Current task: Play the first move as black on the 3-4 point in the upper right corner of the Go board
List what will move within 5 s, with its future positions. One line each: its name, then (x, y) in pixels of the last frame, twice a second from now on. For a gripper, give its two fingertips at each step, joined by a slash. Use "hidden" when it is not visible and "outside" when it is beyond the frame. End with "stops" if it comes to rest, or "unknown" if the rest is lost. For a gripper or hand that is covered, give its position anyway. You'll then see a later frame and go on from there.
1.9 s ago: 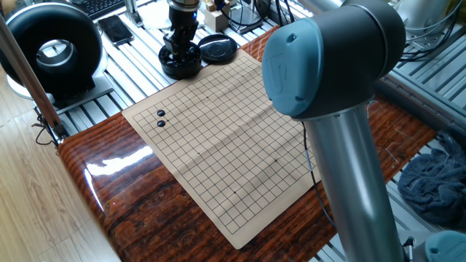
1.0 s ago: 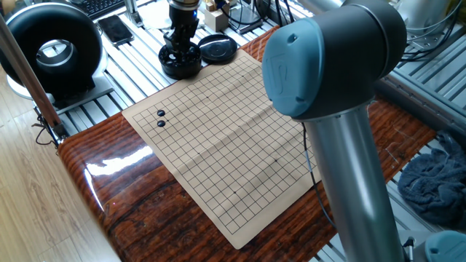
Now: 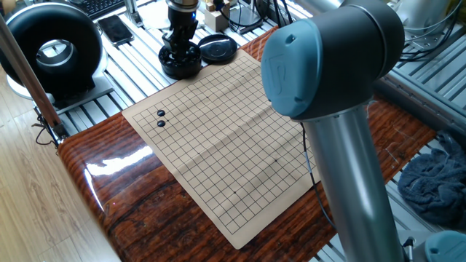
gripper: (174, 59)/(182, 54) (173, 60)/(180, 56) (174, 60)/(181, 55) (175, 59)/(183, 54) (176, 59)/(183, 54) (176, 60)/(183, 55) (174, 61)/(181, 56) (175, 61)/(179, 58) (175, 60)/(178, 58) (177, 56)/(181, 54) (181, 52)/(184, 50)

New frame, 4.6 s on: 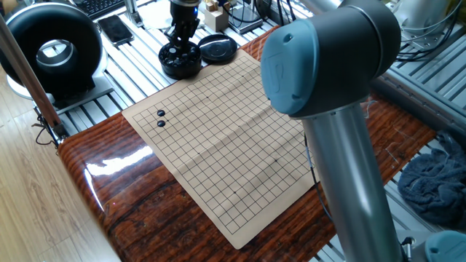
gripper: (178, 55)/(181, 53) (182, 51)/(185, 49) (182, 51)/(188, 46) (181, 52)/(187, 47) (178, 53)/(184, 47) (175, 53)/(181, 47) (170, 52)/(177, 47) stops

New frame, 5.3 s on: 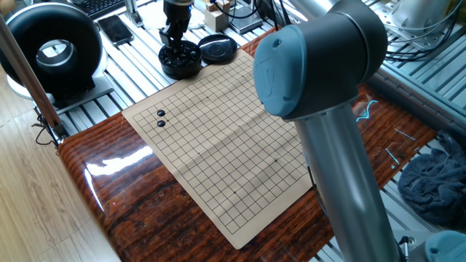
black Go stone: (178, 55) (178, 55) (178, 55) (178, 55) (178, 55) (178, 55) (178, 55) (178, 55) (179, 53) (181, 48) (181, 44)
gripper: (169, 54)/(176, 48) (171, 53)/(177, 47) (171, 54)/(177, 48) (171, 54)/(176, 49) (171, 54)/(176, 50) (173, 55)/(178, 51) (177, 56)/(179, 53) (178, 55)/(179, 54) (179, 53)/(180, 52) (181, 47)/(181, 46) (181, 44)/(182, 44)

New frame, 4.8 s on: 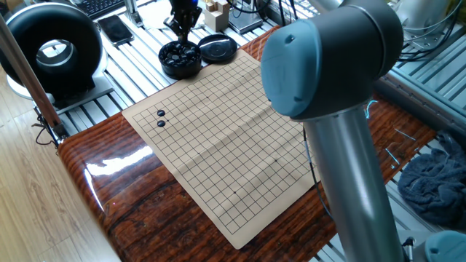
black Go stone: (182, 44) (181, 44) (179, 49) (182, 47) (186, 48) (190, 57) (193, 72) (194, 77) (197, 79) (201, 85) (203, 95)
gripper: (182, 44)/(182, 44) (180, 44)/(180, 44) (179, 49)/(179, 49) (182, 48)/(182, 48) (185, 47)/(185, 47) (189, 58)/(190, 58) (192, 75)/(193, 75) (194, 79)/(194, 79) (196, 78)/(197, 77) (200, 84)/(200, 84) (202, 97)/(202, 97)

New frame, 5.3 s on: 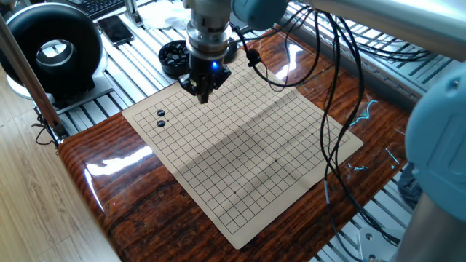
black Go stone: (203, 101) (207, 104) (208, 104) (213, 112) (218, 125) (221, 132) (222, 135) (224, 143) (226, 151) (227, 162) (228, 176)
gripper: (202, 102)/(202, 101) (206, 103)/(207, 103) (207, 102)/(208, 101) (210, 106)/(211, 106) (217, 123)/(217, 123) (219, 133)/(219, 132) (221, 133)/(222, 132) (224, 135)/(224, 134) (227, 144)/(227, 144) (225, 160)/(226, 159) (227, 172)/(227, 172)

